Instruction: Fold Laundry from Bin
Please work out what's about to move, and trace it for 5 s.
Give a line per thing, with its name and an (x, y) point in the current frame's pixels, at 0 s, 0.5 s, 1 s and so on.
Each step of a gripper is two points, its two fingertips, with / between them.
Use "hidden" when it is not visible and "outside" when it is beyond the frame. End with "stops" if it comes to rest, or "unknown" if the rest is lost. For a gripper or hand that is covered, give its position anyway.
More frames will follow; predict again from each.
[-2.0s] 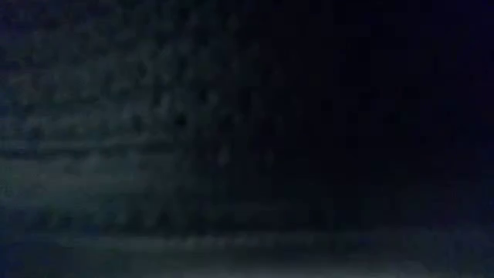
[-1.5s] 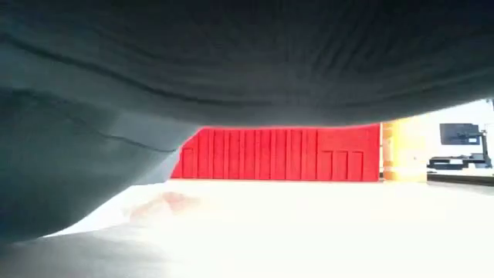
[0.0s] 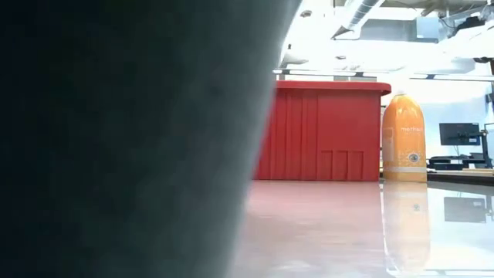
gray-green pants: (131, 127) (135, 127) (151, 127) (173, 90) (114, 75) (86, 75) (216, 85) (174, 131) (154, 131) (143, 127) (147, 131)

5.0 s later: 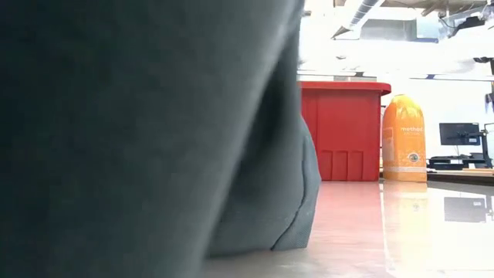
gray-green pants: (147, 131) (188, 115) (225, 88) (270, 59) (251, 91) (237, 107) (215, 113) (189, 120) (177, 124) (183, 122) (185, 120)
robot's left gripper: outside outside outside outside outside outside (174, 16)/(176, 13) outside (323, 24)/(329, 14) (281, 5)/outside outside
robot's right gripper: outside outside outside outside outside outside (248, 29)/(250, 35) outside outside outside outside

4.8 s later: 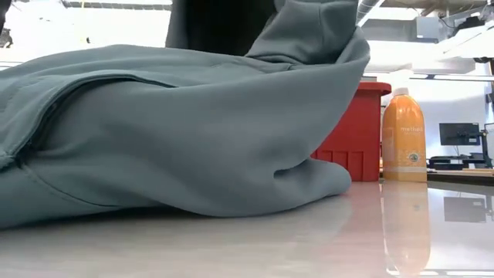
gray-green pants: (185, 120) (185, 120) (169, 120) (171, 114) (174, 108) (176, 108) (176, 107) (189, 112) (282, 143) (286, 143) (282, 147)
robot's right gripper: outside outside (276, 26)/(290, 22) (358, 45)/(367, 48) outside outside outside outside (400, 63)/(400, 63) (430, 30)/(429, 32) outside/(428, 8)

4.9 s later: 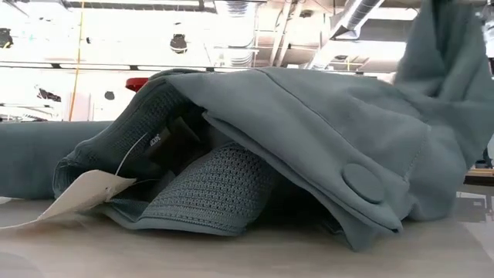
gray-green pants: (286, 145) (266, 153) (259, 156) (259, 157) (268, 153) (283, 144) (299, 135) (302, 130) (298, 128) (294, 127) (291, 132)
robot's left gripper: outside outside outside outside (165, 12)/outside outside outside outside (234, 2)/outside (235, 33)/(240, 20) outside
robot's right gripper: (438, 6)/(432, 20) outside outside outside/(371, 142) (301, 216)/(283, 188) outside outside outside outside outside outside

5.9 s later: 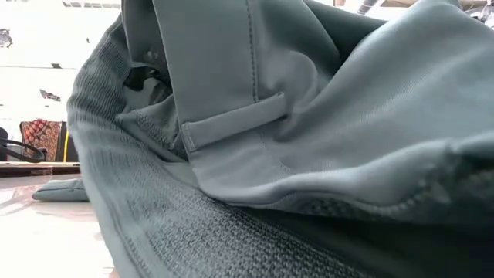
gray-green pants: (286, 143) (281, 145) (284, 143) (310, 123) (323, 104) (343, 104) (319, 104) (299, 107) (286, 112) (281, 113) (280, 114)
robot's left gripper: (171, 32)/(171, 32) (165, 44)/(165, 44) (158, 36)/(158, 36) (165, 46)/(165, 46) outside outside outside outside outside outside outside
robot's right gripper: outside outside/(419, 122) outside outside outside outside outside outside outside outside outside

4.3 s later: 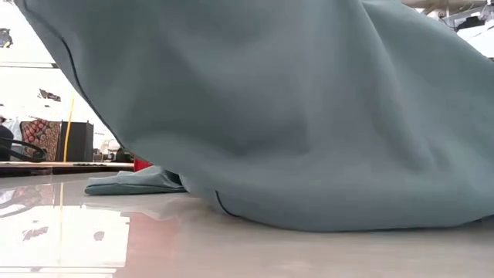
gray-green pants: (282, 112) (280, 113) (279, 115) (280, 117) (293, 124) (287, 125) (289, 127) (289, 127) (294, 127) (283, 127) (269, 129)

